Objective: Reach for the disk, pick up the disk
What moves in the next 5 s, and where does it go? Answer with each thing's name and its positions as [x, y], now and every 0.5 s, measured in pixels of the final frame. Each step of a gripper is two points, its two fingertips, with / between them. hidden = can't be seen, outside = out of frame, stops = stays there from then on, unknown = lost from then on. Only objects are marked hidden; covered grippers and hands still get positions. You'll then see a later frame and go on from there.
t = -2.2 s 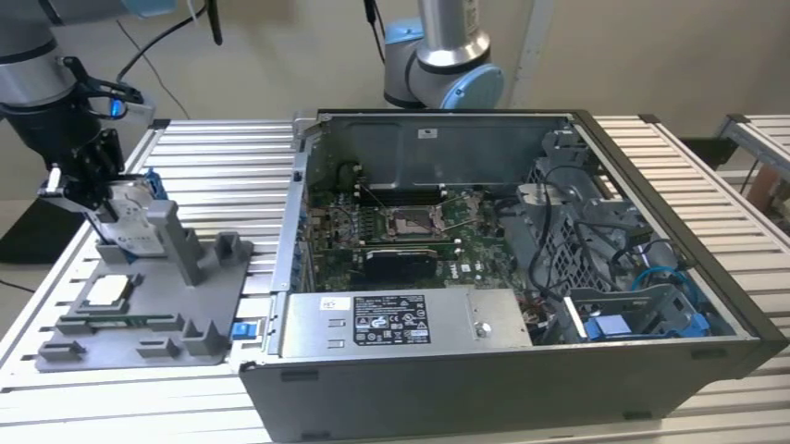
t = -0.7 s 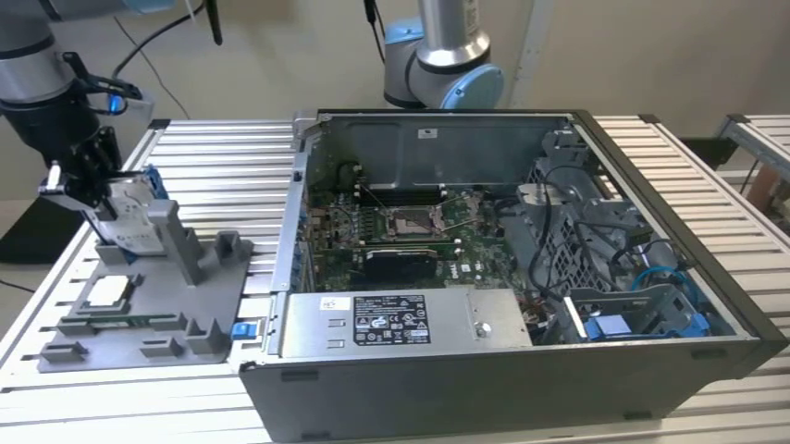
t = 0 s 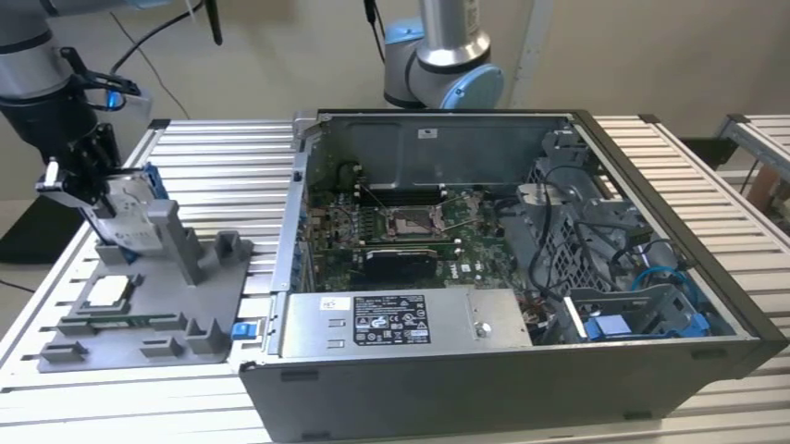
hard disk in blue caddy: [128, 215] [127, 212] [126, 210] [124, 206] [122, 202] [120, 198] [118, 194] [115, 189] [113, 184] [110, 180] [107, 174]
gripper: [112, 211]/[112, 211] [110, 208]/[110, 208] [109, 206]/[109, 206] [107, 203]/[107, 203] [105, 200]/[105, 200] [103, 196]/[103, 196] [101, 193]/[101, 193] [98, 188]/[98, 188] [95, 183]/[95, 183] [91, 177]/[91, 177] [87, 172]/[87, 172]

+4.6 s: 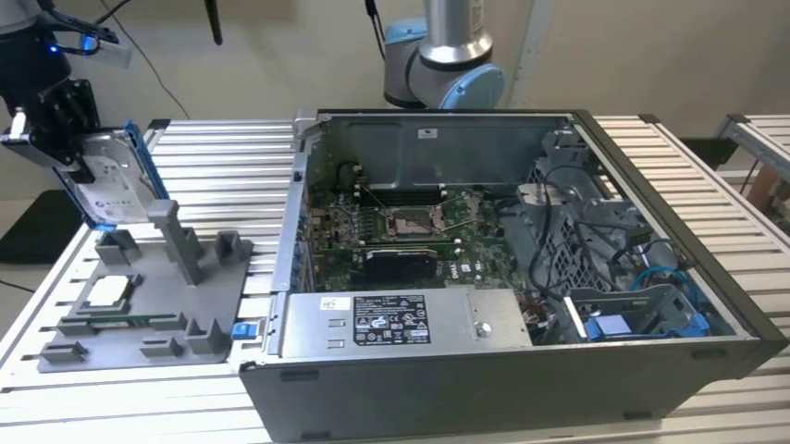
hard disk in blue caddy: [110, 179] [106, 173] [103, 167] [100, 162] [97, 155] [93, 149] [89, 144] [86, 138] [82, 131] [79, 124] [75, 117]
gripper: [90, 176]/[90, 176] [87, 170]/[87, 170] [83, 165]/[83, 165] [79, 159]/[79, 159] [75, 153]/[75, 153] [71, 147]/[71, 147] [67, 141]/[67, 141] [63, 135]/[63, 135] [59, 129]/[59, 129] [54, 121]/[54, 121] [49, 113]/[49, 113]

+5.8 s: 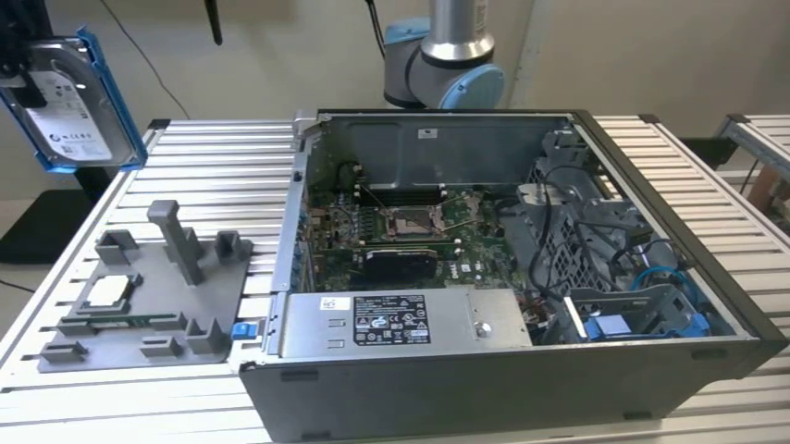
hard disk in blue caddy: [69, 106] [67, 102] [65, 98] [63, 94] [71, 93] [79, 92] [87, 92] [100, 91] [116, 91] [132, 91] [148, 91]
gripper: [41, 101]/[41, 101] [36, 94]/[36, 94] [33, 89]/[33, 89] [33, 89]/[33, 89] [37, 89]/[37, 89] [46, 89]/[46, 89] [59, 89]/[59, 89] [75, 89]/[75, 89] [92, 88]/[92, 88] [107, 88]/[107, 88] [123, 88]/[123, 88]

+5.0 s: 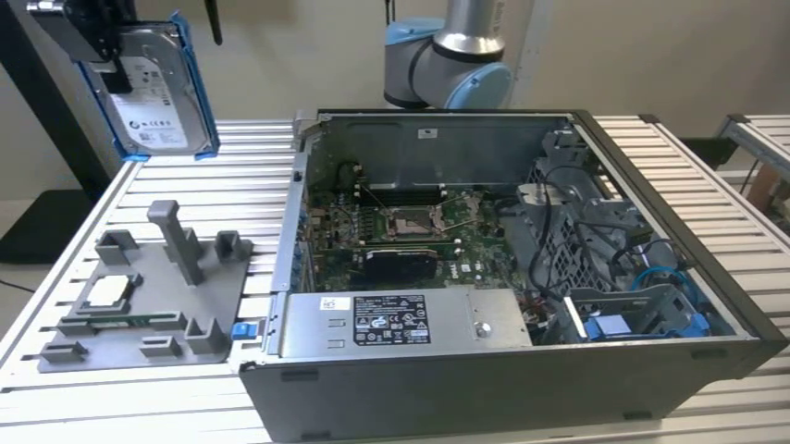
hard disk in blue caddy: [148, 91] [163, 91] [178, 91] [193, 91] [207, 91] [222, 91] [236, 91] [252, 90] [269, 90] [286, 90] [302, 90]
gripper: [123, 88]/[123, 88] [140, 88]/[140, 88] [157, 88]/[157, 88] [173, 87]/[173, 87] [188, 87]/[188, 87] [204, 87]/[204, 87] [219, 87]/[219, 87] [236, 87]/[236, 87] [252, 87]/[252, 87] [269, 86]/[269, 86] [285, 86]/[285, 86]

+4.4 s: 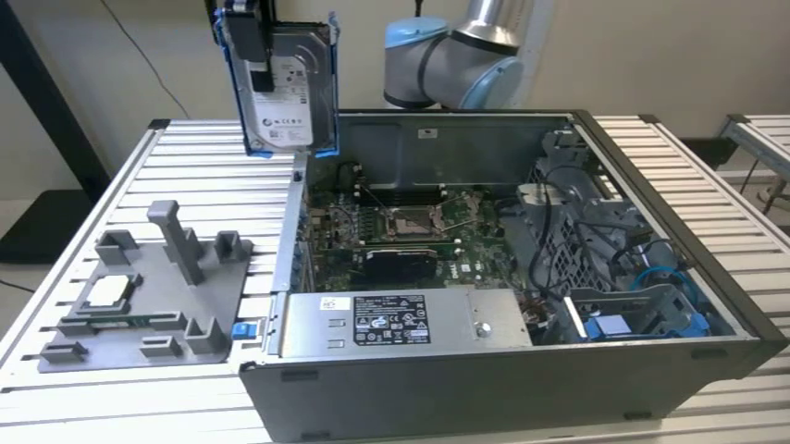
hard disk in blue caddy: [283, 90] [299, 90] [315, 89] [332, 89] [348, 89] [364, 88] [381, 88] [397, 88] [413, 88] [430, 88] [443, 87]
gripper: [265, 86]/[265, 86] [282, 86]/[282, 86] [298, 86]/[298, 86] [313, 86]/[313, 86] [329, 86]/[329, 86] [345, 86]/[345, 86] [361, 85]/[361, 85] [377, 85]/[377, 85] [393, 85]/[393, 85] [409, 85]/[409, 85] [424, 85]/[424, 85]

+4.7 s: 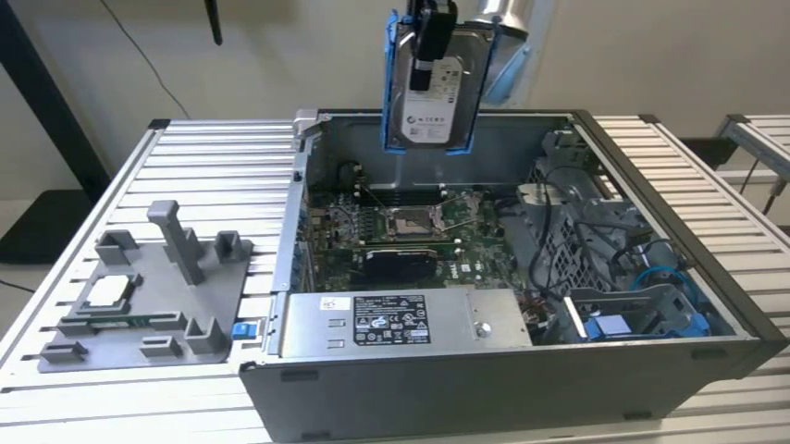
hard disk in blue caddy: [437, 88] [448, 87] [456, 85] [461, 81] [466, 78] [471, 74] [473, 71] [475, 67] stops
gripper: [415, 85]/[415, 85] [429, 85]/[429, 85] [435, 85]/[435, 85] [437, 80]/[437, 80] [441, 75]/[441, 75] [446, 73]/[446, 73] [448, 68]/[448, 68] stops

